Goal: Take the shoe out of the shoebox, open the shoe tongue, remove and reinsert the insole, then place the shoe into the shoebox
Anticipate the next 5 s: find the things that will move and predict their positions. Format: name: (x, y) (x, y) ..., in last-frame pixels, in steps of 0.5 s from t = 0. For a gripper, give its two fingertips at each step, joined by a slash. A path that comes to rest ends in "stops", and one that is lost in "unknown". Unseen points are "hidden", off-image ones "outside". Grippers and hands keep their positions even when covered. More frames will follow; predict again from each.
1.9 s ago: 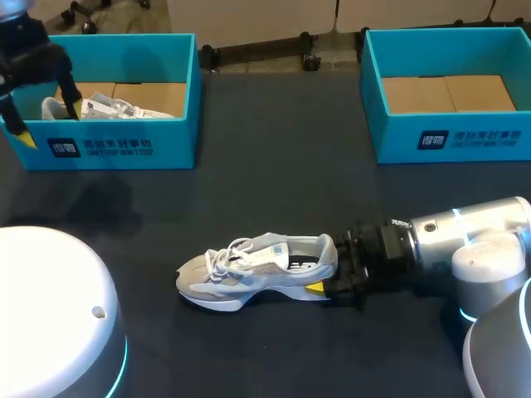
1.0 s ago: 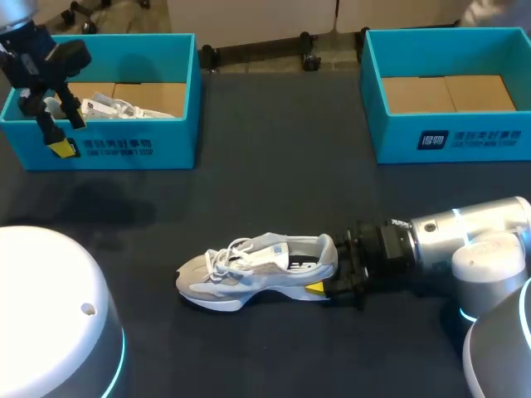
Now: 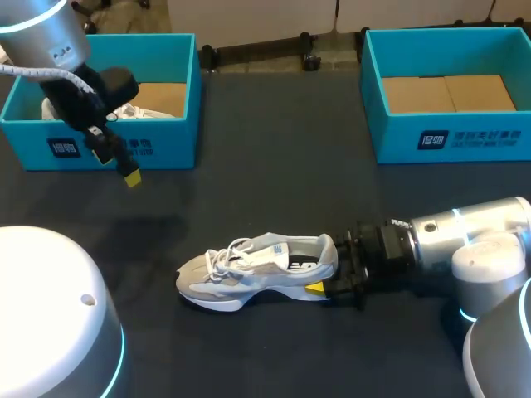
robot's left gripper: (109, 163)/(134, 182) (106, 182)/(139, 194) (130, 201)/(175, 209) (136, 214)/(185, 220) (166, 221)/(216, 223) (195, 231)/(245, 232) (231, 240)/(279, 244) (249, 248)/(295, 255) (249, 254)/(281, 261) (249, 252)/(263, 255) (241, 251)/(254, 253)

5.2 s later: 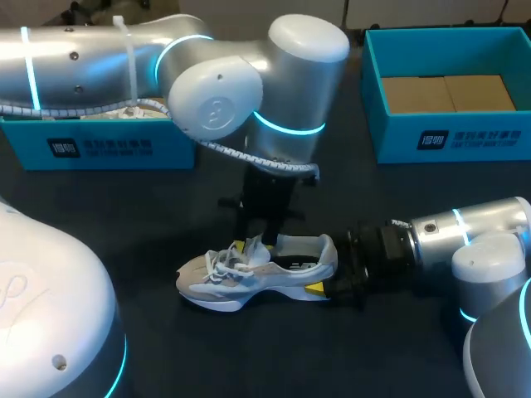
robot's left gripper: (242, 250)/(258, 252) (253, 249)/(256, 249) (229, 244)/(232, 244) (197, 248)/(200, 248) (187, 258)/(191, 257) (167, 251)/(188, 246) (168, 225)/(195, 225) (192, 204)/(205, 207) (214, 209)/(214, 210) (222, 206)/(222, 206) (244, 216)/(243, 217)

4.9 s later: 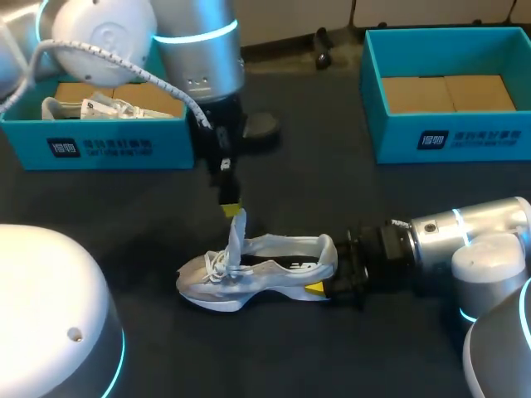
robot's left gripper: (235, 215)/(235, 215) (254, 221)/(254, 222) (273, 223)/(272, 224) (277, 235)/(277, 235) (281, 250)/(281, 251) (278, 269)/(278, 269) (265, 281)/(264, 282) (269, 280)/(266, 292) (271, 273)/(271, 284) (272, 270)/(271, 277) (270, 265)/(270, 266)

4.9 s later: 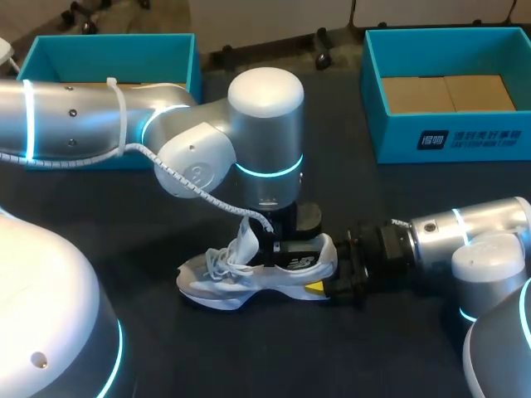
blue and black insole: (259, 269) (258, 261) (258, 261) (258, 260) (259, 257) (260, 255) (265, 259) (269, 261) stops
robot's left gripper: (271, 267)/(271, 269) (265, 257)/(265, 259) (270, 260)/(269, 262) (270, 256)/(270, 257) (265, 245)/(265, 246) (268, 242)/(270, 249) (281, 229)/(286, 264) (284, 242)/(290, 275) (294, 267)/(295, 270) (301, 274)/(302, 276) (297, 260)/(302, 287)

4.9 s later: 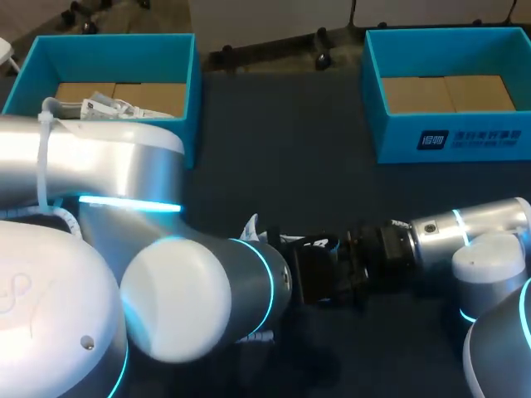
blue and black insole: (270, 261) (270, 261) (270, 260) (271, 259) (271, 258) (273, 257) (276, 255) (279, 253) (287, 247) (310, 221) (329, 197)
robot's left gripper: (298, 263)/(302, 287) (294, 260)/(300, 284) (293, 250)/(300, 269) (297, 245)/(303, 262) (294, 248)/(298, 262) (303, 250)/(304, 252) (299, 242)/(303, 256) (296, 245)/(299, 257) (307, 245)/(308, 247) (332, 212)/(333, 214) (348, 183)/(349, 185)

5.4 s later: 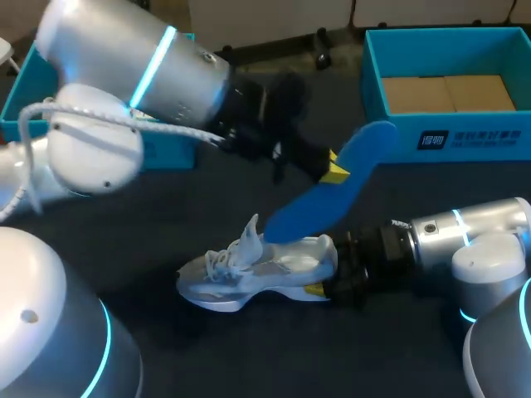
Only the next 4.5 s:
blue and black insole: (329, 187) (303, 176) (310, 130) (302, 108) (285, 105) (274, 100) (265, 103) stops
robot's left gripper: (343, 175)/(343, 177) (315, 166)/(315, 167) (326, 115)/(326, 117) (302, 100)/(301, 101) (293, 95)/(293, 97) (271, 80)/(270, 82) (266, 82)/(266, 84) stops
robot's right gripper: (304, 288)/(301, 257) (304, 288)/(301, 257) (304, 288)/(301, 257) (304, 288)/(301, 257) (304, 288)/(301, 257) (304, 288)/(301, 257) (305, 291)/(302, 256) (311, 287)/(307, 250) (324, 280)/(320, 244) (320, 266)/(320, 230)

